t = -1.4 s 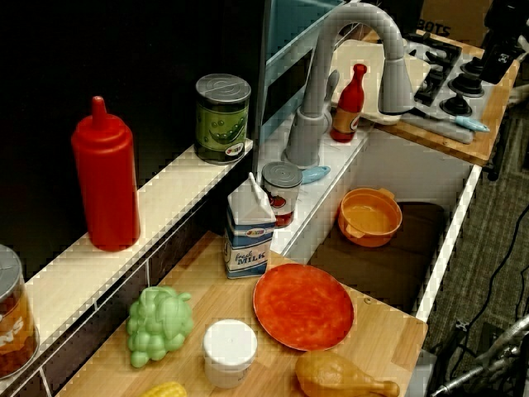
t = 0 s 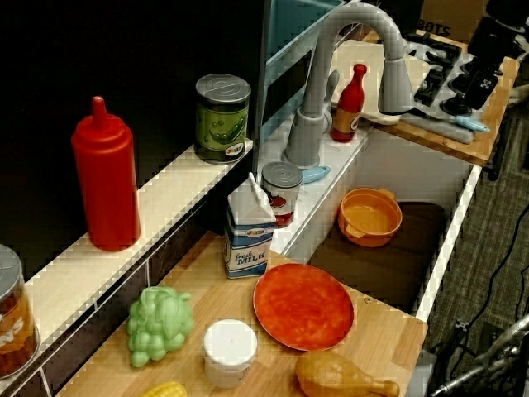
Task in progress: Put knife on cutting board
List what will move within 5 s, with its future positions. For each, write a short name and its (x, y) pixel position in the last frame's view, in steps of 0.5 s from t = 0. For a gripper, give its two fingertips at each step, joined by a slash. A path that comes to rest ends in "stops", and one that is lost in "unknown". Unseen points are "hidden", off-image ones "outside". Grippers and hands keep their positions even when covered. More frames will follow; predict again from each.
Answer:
toy knife with blue handle: (452, 118) (452, 118) (452, 119) (452, 120) (452, 121) (469, 79) (486, 36) (440, 49) (394, 61) (376, 70) (377, 75)
black robot gripper: (470, 108)/(474, 89) (465, 116)/(469, 97) (461, 122)/(465, 105) (460, 127)/(464, 113) (459, 131)/(462, 121) (477, 92)/(480, 81) (494, 52)/(498, 42) (455, 45)/(459, 36) (416, 37)/(420, 29) (401, 34)/(405, 25) (400, 35)/(406, 23)

